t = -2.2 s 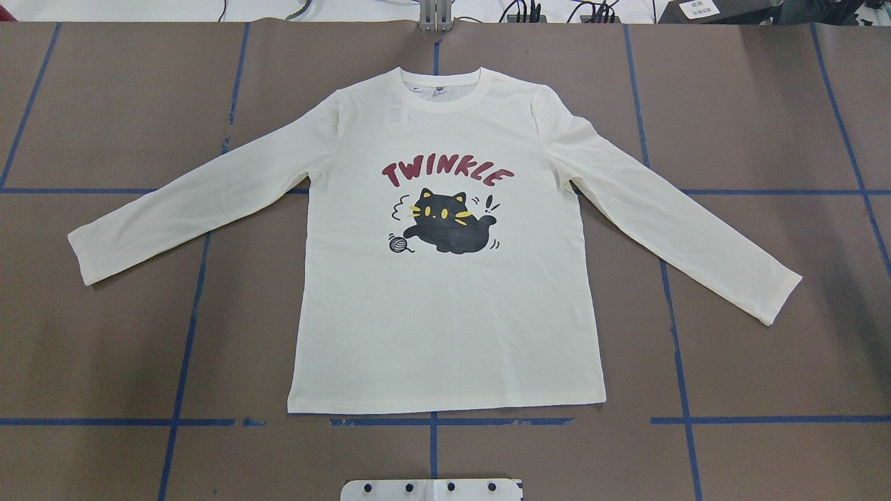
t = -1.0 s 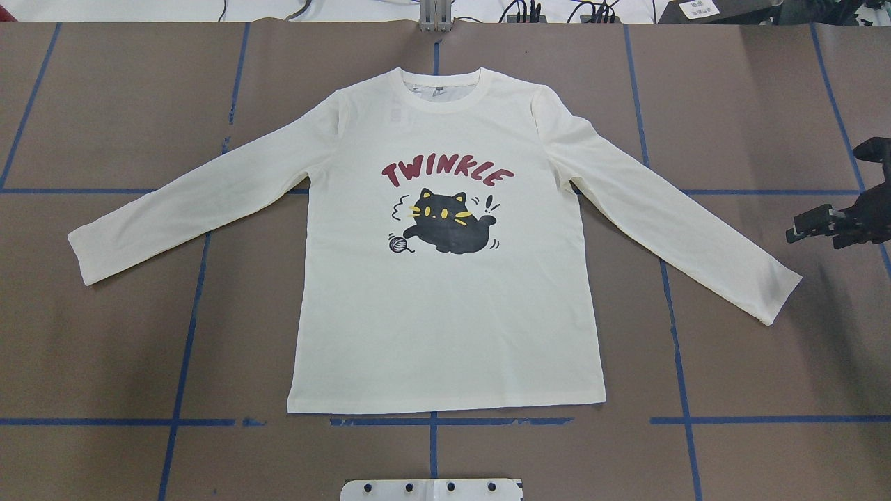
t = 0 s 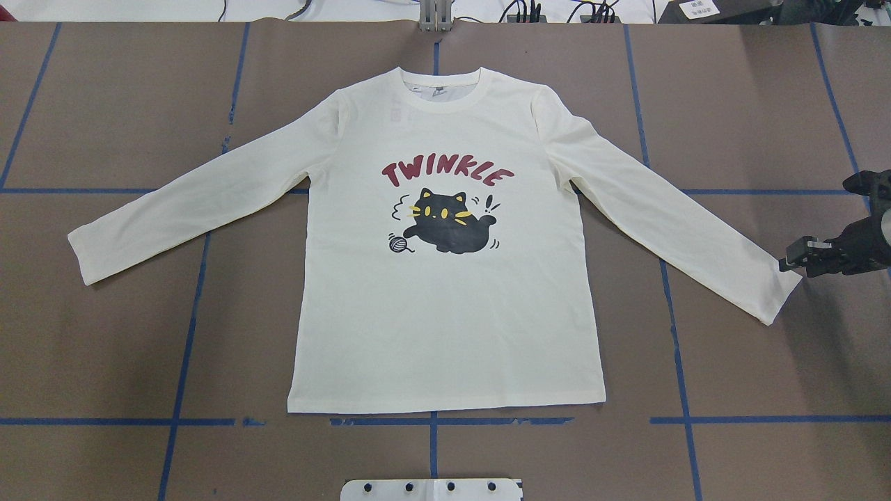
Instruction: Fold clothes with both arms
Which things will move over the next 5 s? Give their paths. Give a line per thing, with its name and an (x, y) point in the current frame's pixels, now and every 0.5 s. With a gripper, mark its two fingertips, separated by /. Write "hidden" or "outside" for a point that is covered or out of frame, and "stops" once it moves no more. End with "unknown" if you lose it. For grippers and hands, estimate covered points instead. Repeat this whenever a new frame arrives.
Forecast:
white long-sleeve shirt: (440, 237) (440, 237) (440, 237) (440, 237) (440, 237) (438, 236) (431, 235) (422, 235) (416, 237) stops
robot's right gripper: (779, 267)/(806, 273) (780, 270)/(806, 275) (778, 272)/(804, 277) (780, 275)/(804, 279) (791, 278)/(792, 278) (765, 259)/(765, 259) (668, 190)/(669, 191) (549, 140)/(550, 140) (462, 138)/(462, 139) (402, 157)/(403, 157) (356, 167)/(357, 168)

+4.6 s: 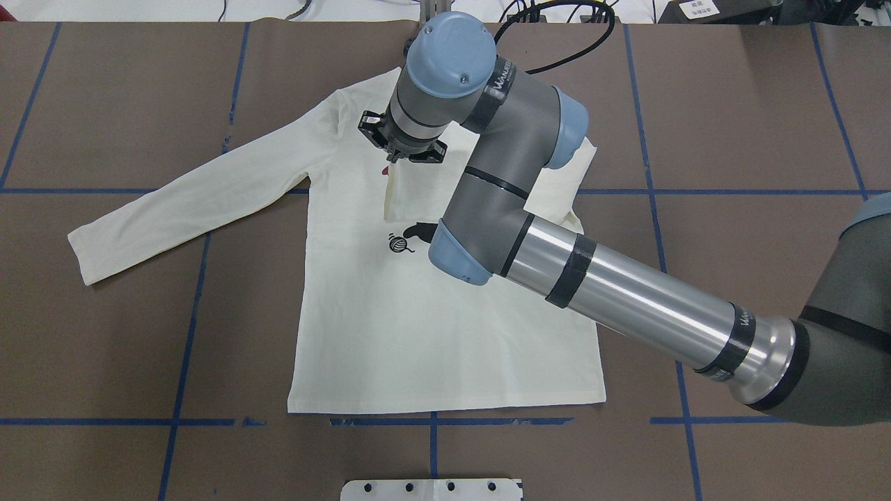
robot's left gripper: outside outside outside outside outside outside outside/(41, 214) (40, 234)/(76, 240) (63, 236)/(93, 243) (80, 240)/(84, 241) (105, 226)/(106, 226)
robot's right gripper: (390, 157)/(391, 157) (350, 173)/(351, 173) (328, 182)/(329, 182) (315, 176)/(316, 176) (300, 169)/(314, 173) (348, 108)/(394, 132) (510, 79)/(553, 105) (564, 93)/(608, 114) (572, 100)/(616, 120) (574, 101)/(617, 121) (579, 105)/(622, 125)

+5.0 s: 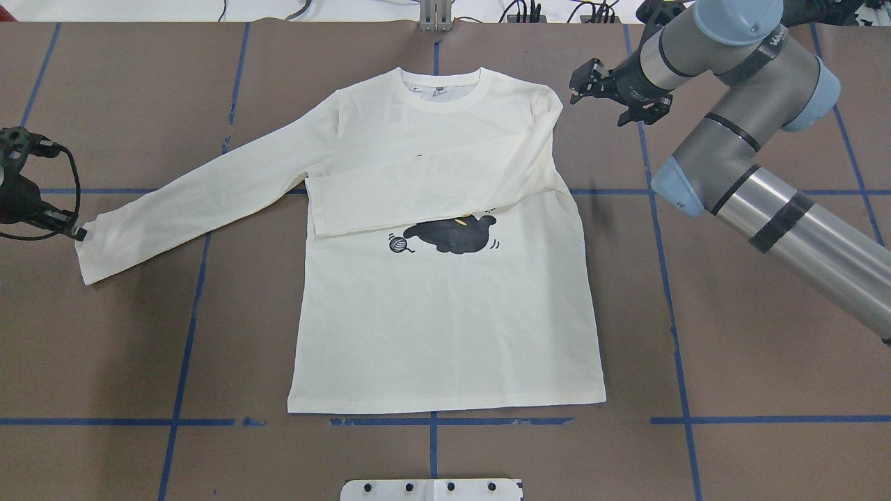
white long-sleeve shirt: (412, 241) (426, 241) (437, 243) (444, 246) stops
robot's left gripper: (113, 221)/(113, 221) (224, 140)/(225, 140) (390, 107)/(391, 107) (524, 157)/(525, 157) (560, 169)/(563, 168) (552, 162)/(589, 152) (440, 118)/(474, 107) (368, 109)/(399, 103) (350, 117)/(381, 112) stops
robot's right gripper: (582, 107)/(625, 127) (641, 129)/(686, 142) (696, 141)/(742, 149) (708, 150)/(753, 157) (710, 150)/(754, 157) (689, 153)/(732, 162) (594, 209)/(637, 227) (545, 321)/(591, 346) (573, 380)/(615, 404) (581, 388)/(614, 407) (594, 400)/(595, 400)

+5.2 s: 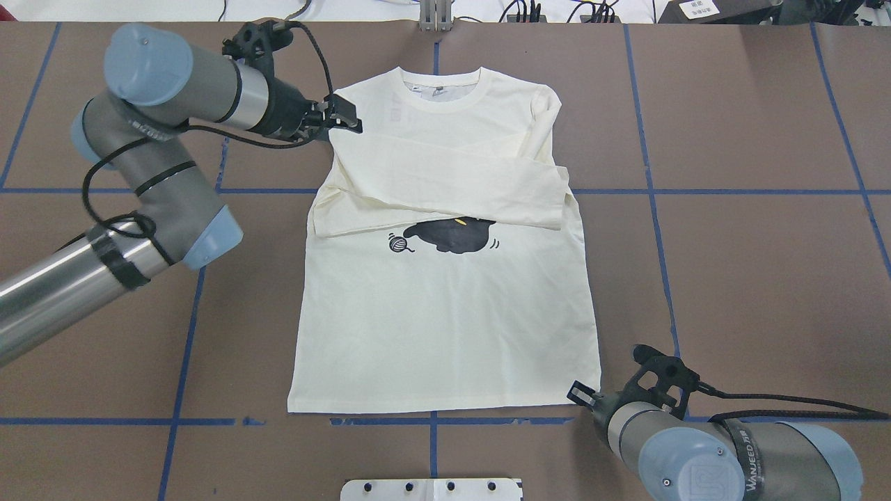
white long-sleeve shirt: (445, 248) (445, 248) (445, 248) (445, 248) (445, 248) (445, 248) (445, 258) (445, 269) (446, 256) (444, 222) (441, 189)
robot's left gripper: (331, 136)/(362, 128) (259, 253)/(293, 241) (256, 388)/(291, 372) (287, 410)/(317, 396) (292, 408)/(315, 397) (308, 400)/(309, 400) (305, 404)/(306, 403) (299, 412)/(300, 412) (331, 273)/(332, 273) (314, 158)/(314, 158) (303, 125)/(303, 124)
robot's right gripper: (592, 398)/(593, 399) (590, 392)/(591, 392) (588, 392)/(589, 392) (588, 391)/(588, 392) (587, 391)/(588, 392) (587, 392)/(588, 393) (589, 395)/(590, 395) (615, 417)/(616, 418) (588, 295)/(589, 295) (580, 169)/(581, 169) (574, 121)/(575, 121)

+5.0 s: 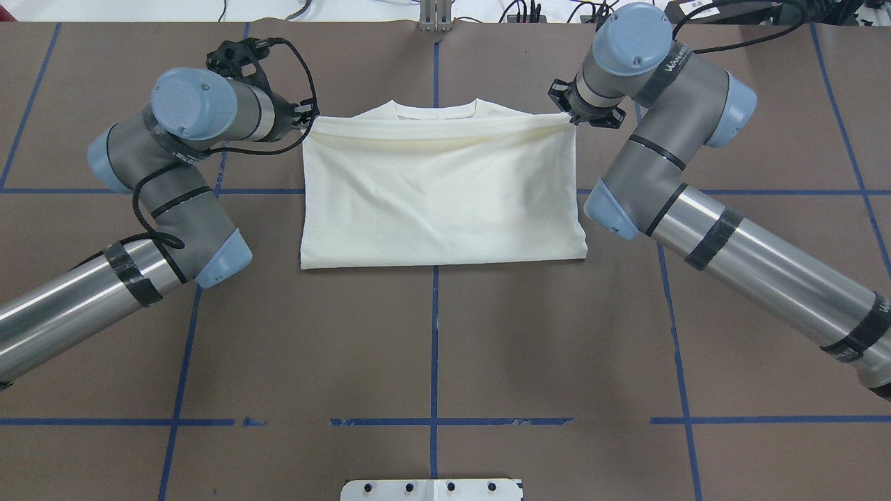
robot's left gripper: (304, 124)/(305, 123) (310, 118)/(311, 118) (306, 115)/(306, 114) (301, 114)/(302, 114) (295, 116)/(296, 116) (288, 118)/(301, 115) (289, 115)/(306, 111) (287, 114)/(304, 110) stops
robot's right gripper: (573, 120)/(574, 120) (558, 111)/(558, 111) (554, 111)/(555, 111) (548, 107)/(549, 107) (548, 118)/(549, 119) (541, 115)/(555, 122) (531, 134)/(567, 154) (548, 207)/(584, 229) (557, 216)/(587, 233) (566, 220)/(576, 226) (562, 217)/(562, 217)

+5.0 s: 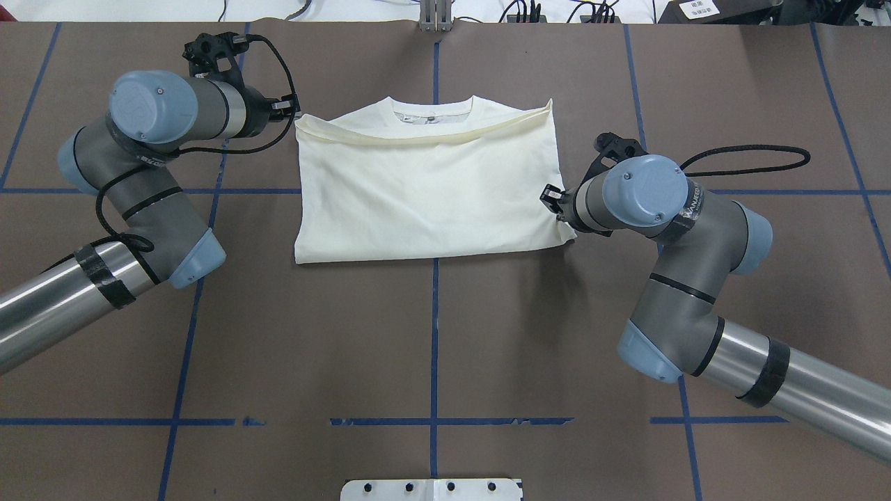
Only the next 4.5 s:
white long-sleeve shirt: (433, 182) (436, 184) (443, 190) (474, 236) (496, 286) (517, 336) stops
robot's left gripper: (281, 116)/(299, 112) (281, 116)/(298, 112) (281, 116)/(298, 112) (283, 115)/(301, 111) (296, 125)/(315, 121) (321, 182)/(344, 173) (342, 236)/(366, 222) (351, 273)/(376, 259) (353, 294)/(378, 280) (361, 294)/(377, 285)
robot's right gripper: (561, 217)/(562, 217) (560, 213)/(560, 214) (585, 238)/(585, 238) (598, 333)/(598, 333) (591, 458)/(591, 458) outside (569, 431)/(623, 450) (574, 348)/(625, 376) (568, 333)/(619, 362) (568, 333)/(618, 361)

